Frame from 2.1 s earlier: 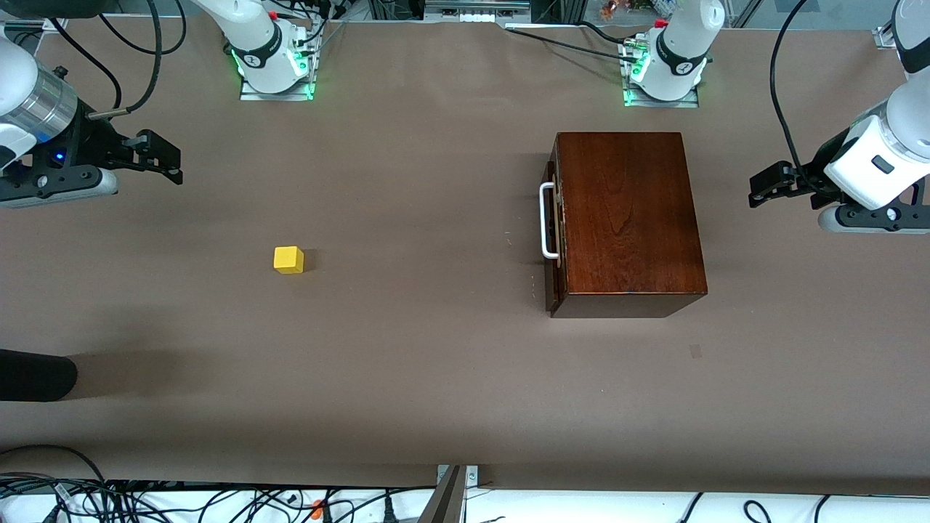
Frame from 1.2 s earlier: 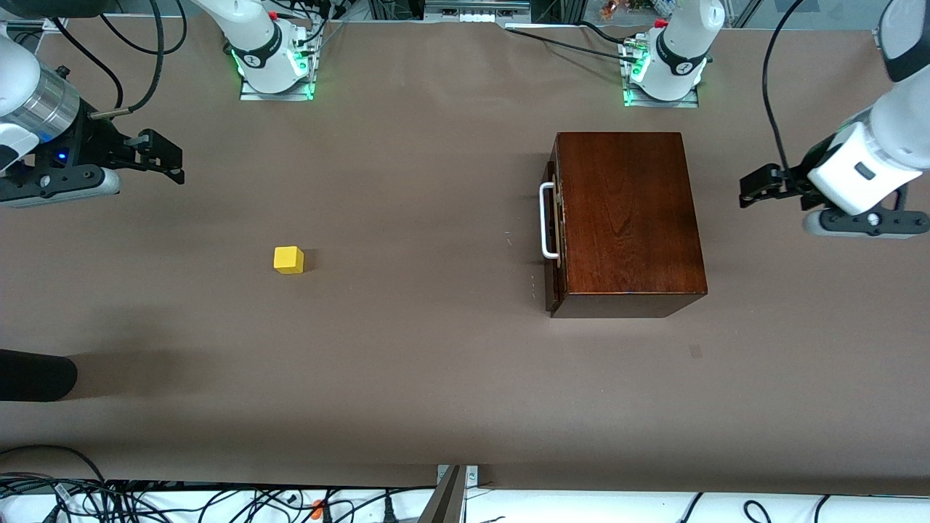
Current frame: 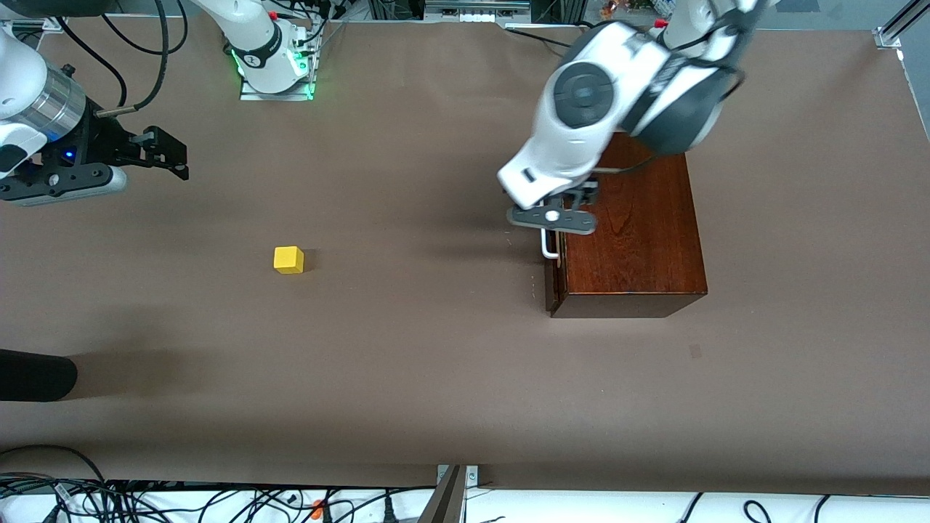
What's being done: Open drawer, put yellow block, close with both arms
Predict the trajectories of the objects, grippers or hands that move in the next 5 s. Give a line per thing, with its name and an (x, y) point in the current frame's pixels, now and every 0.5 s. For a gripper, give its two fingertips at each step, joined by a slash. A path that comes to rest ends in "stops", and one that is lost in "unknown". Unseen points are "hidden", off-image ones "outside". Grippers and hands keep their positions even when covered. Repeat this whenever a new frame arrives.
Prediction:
wooden drawer with white handle: (604, 222) (604, 222) (604, 222) (604, 222) (604, 222) (604, 222) (604, 222) (602, 222) (597, 222) (575, 222) (562, 222)
robot's left gripper: (521, 197)/(569, 203) (514, 219)/(557, 222) (516, 225)/(557, 227) (509, 221)/(550, 223) (512, 222)/(553, 223) (508, 220)/(548, 220) (509, 221)/(548, 221) (505, 223)/(544, 223) (501, 224)/(540, 224) (472, 224)/(511, 224) (460, 223)/(499, 225)
robot's right gripper: (125, 184)/(183, 175) (120, 184)/(179, 175) (129, 186)/(188, 176) (131, 195)/(190, 185) (127, 195)/(185, 186) (138, 210)/(194, 201) (138, 215)/(193, 204) (145, 220)/(198, 209) (140, 221)/(193, 210) (142, 222)/(195, 210) (194, 254)/(239, 247)

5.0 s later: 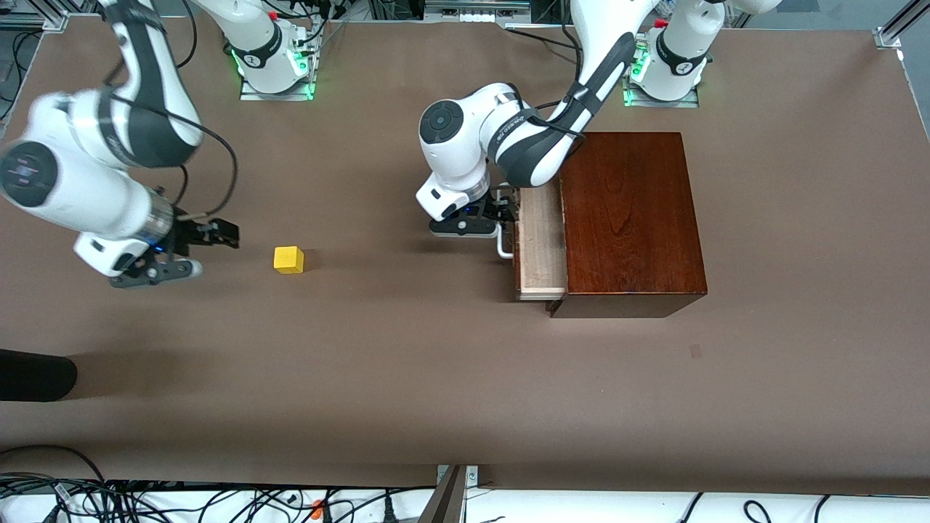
yellow block: (289, 260) (289, 260) (289, 260) (289, 260) (288, 260) (299, 254) (355, 232) (431, 202) (501, 189) (516, 189) (524, 197)
robot's left gripper: (462, 224)/(501, 224) (454, 226)/(494, 227) (471, 202)/(516, 201) (583, 220)/(637, 223) (690, 219)/(749, 224) (756, 185)/(817, 192) (764, 176)/(824, 182) stops
robot's right gripper: (189, 251)/(235, 244) (240, 267)/(279, 265) (266, 268)/(303, 266) (268, 262)/(301, 260) (274, 260)/(296, 258) (281, 256)/(303, 249) (338, 236)/(357, 221) (424, 206)/(437, 184) (498, 196)/(506, 174) (515, 194)/(520, 172) (524, 206)/(526, 185)

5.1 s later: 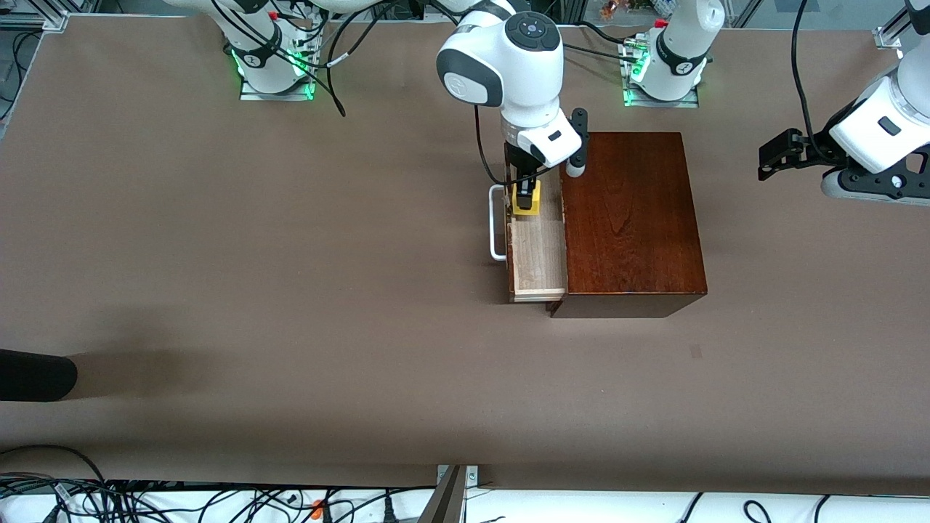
robot's left gripper: (762, 174)/(822, 180) (762, 174)/(822, 180) (762, 174)/(822, 180) (762, 174)/(822, 180) (760, 173)/(820, 179) (723, 149)/(776, 163) (646, 139)/(680, 179) (552, 141)/(564, 188) (487, 165)/(484, 209) (478, 189)/(472, 229) (484, 204)/(477, 242)
robot's right gripper: (525, 207)/(528, 185) (531, 208)/(533, 187) (529, 216)/(530, 195) (528, 219)/(529, 199) (524, 221)/(528, 185) (464, 220)/(482, 178) (309, 289)/(352, 248) (156, 252)/(211, 227) (131, 214)/(185, 200) (121, 212)/(176, 200) (114, 218)/(171, 207)

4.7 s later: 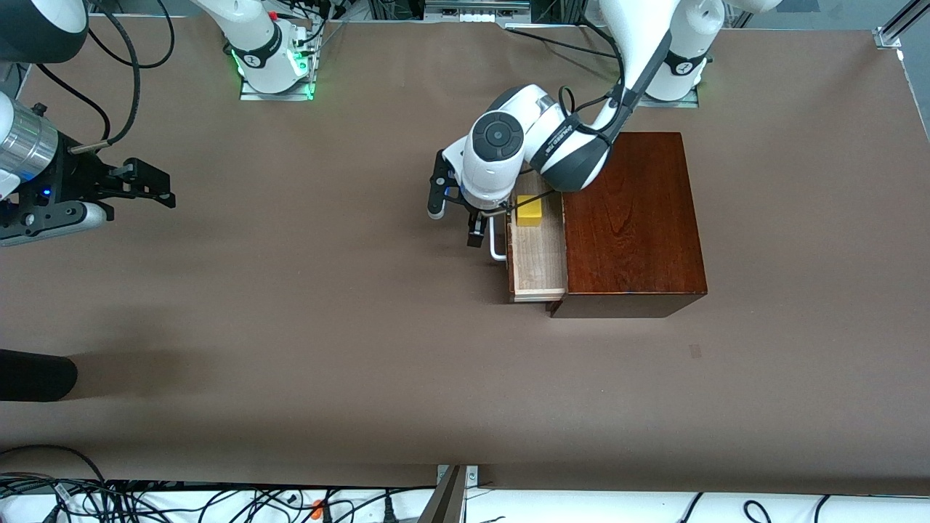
yellow block: (529, 211) (529, 211) (536, 211) (553, 211) hidden hidden hidden hidden hidden hidden hidden
wooden drawer with white handle: (555, 222) (555, 222) (562, 222) (579, 222) (599, 222) stops
robot's left gripper: (480, 199)/(474, 238) (484, 205)/(477, 242) (491, 204)/(484, 241) (509, 204)/(504, 243) (531, 211)/(527, 251) (532, 211)/(528, 252) (537, 171)/(544, 216) (615, 162)/(654, 200) (699, 178)/(758, 192) (770, 187)/(831, 187) (783, 184)/(843, 181)
robot's right gripper: (115, 214)/(171, 202) (108, 218)/(164, 208) (103, 218)/(160, 208) (100, 218)/(157, 209) stops

